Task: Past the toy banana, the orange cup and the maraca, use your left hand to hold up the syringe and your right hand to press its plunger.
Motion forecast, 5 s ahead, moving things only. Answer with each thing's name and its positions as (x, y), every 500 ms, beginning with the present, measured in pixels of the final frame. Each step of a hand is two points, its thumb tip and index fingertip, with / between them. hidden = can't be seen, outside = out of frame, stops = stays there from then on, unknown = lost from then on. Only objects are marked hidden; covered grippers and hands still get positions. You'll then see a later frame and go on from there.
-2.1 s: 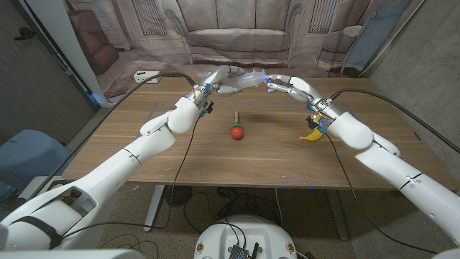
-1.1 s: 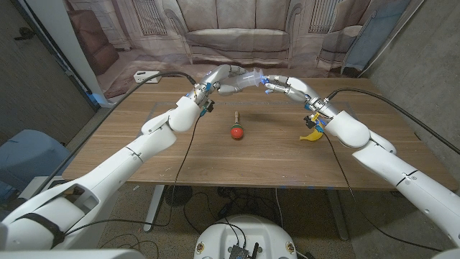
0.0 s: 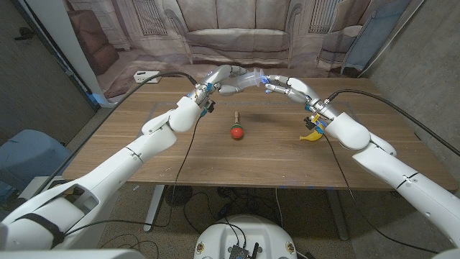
clear plastic syringe: (237, 83) (236, 83) (234, 83) (232, 83) (230, 84) (228, 87) (226, 90) (226, 96) (225, 105) (225, 113) (227, 121)
left robot hand: (241, 89)/(245, 73) (239, 90)/(243, 73) (237, 91)/(241, 73) (235, 91)/(239, 73) (232, 91)/(236, 74) (230, 93)/(234, 76) (228, 98)/(232, 80) (226, 103)/(231, 86) (225, 112)/(232, 94) (225, 121)/(233, 103) (225, 128)/(235, 111)
right robot hand: (266, 86)/(262, 78) (267, 85)/(264, 77) (269, 84)/(266, 76) (272, 81)/(270, 74) (277, 78)/(275, 71) (282, 82)/(281, 69) (286, 81)/(287, 67) (288, 81)/(290, 66) (287, 83)/(288, 68) (285, 84)/(286, 70) (283, 85)/(284, 70)

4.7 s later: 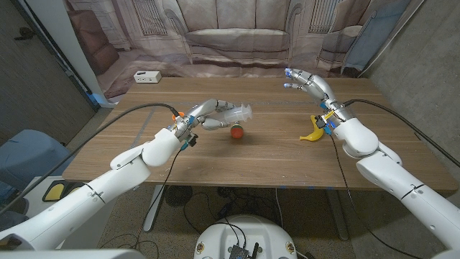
clear plastic syringe: (226, 117) (228, 123) (230, 131) (232, 138) (232, 142) (233, 145) (233, 148) (232, 150) (232, 151) stops
left robot hand: (225, 124)/(234, 107) (226, 131)/(236, 114) (227, 139)/(238, 122) (229, 146)/(239, 129) (231, 150)/(240, 133) (232, 153)/(241, 136) (233, 156)/(241, 140) (233, 158)/(242, 143) (233, 159)/(243, 145) stops

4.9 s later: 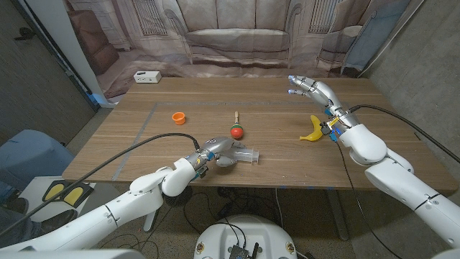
left robot hand: (234, 161)/(244, 147) (234, 161)/(243, 146) (233, 159)/(243, 143) (233, 156)/(243, 140) (233, 153)/(242, 135) (233, 148)/(242, 130) (235, 143)/(241, 125) (237, 134)/(239, 121) (237, 123)/(235, 112) (234, 113)/(231, 102) (231, 102)/(226, 93)
right robot hand: (288, 91)/(289, 77) (289, 91)/(289, 77) (289, 91)/(290, 76) (290, 90)/(291, 76) (290, 90)/(291, 76) (290, 90)/(291, 75) (290, 89)/(291, 75) (290, 89)/(292, 74) (292, 88)/(293, 74) (293, 88)/(295, 73) (294, 87)/(298, 73)

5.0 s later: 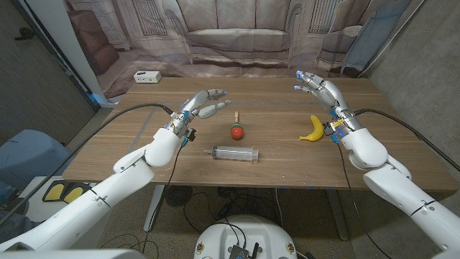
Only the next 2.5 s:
left robot hand: (231, 102)/(226, 93) (223, 90)/(218, 84) (214, 83)/(211, 81) (206, 78)/(202, 80) (199, 81)/(196, 82) (197, 83)/(194, 83)
right robot hand: (294, 87)/(298, 73) (294, 88)/(299, 73) (294, 91)/(300, 76) (295, 93)/(301, 79) (298, 96)/(305, 83) (301, 98)/(307, 86)

